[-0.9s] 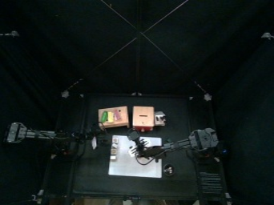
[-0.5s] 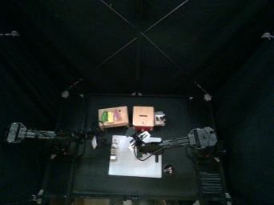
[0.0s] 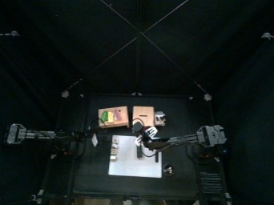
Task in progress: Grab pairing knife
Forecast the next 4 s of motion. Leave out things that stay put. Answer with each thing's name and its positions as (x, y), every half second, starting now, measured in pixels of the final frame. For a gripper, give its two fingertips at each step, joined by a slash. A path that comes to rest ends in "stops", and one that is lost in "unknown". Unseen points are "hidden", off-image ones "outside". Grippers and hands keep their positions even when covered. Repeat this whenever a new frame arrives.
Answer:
robot's right gripper: (138, 134)/(146, 128) (147, 128)/(156, 123) (156, 126)/(165, 123) (161, 125)/(170, 123) (162, 124)/(170, 122) (163, 123)/(167, 123) (163, 123)/(166, 123) (163, 125)/(166, 124) (164, 125)/(167, 125)

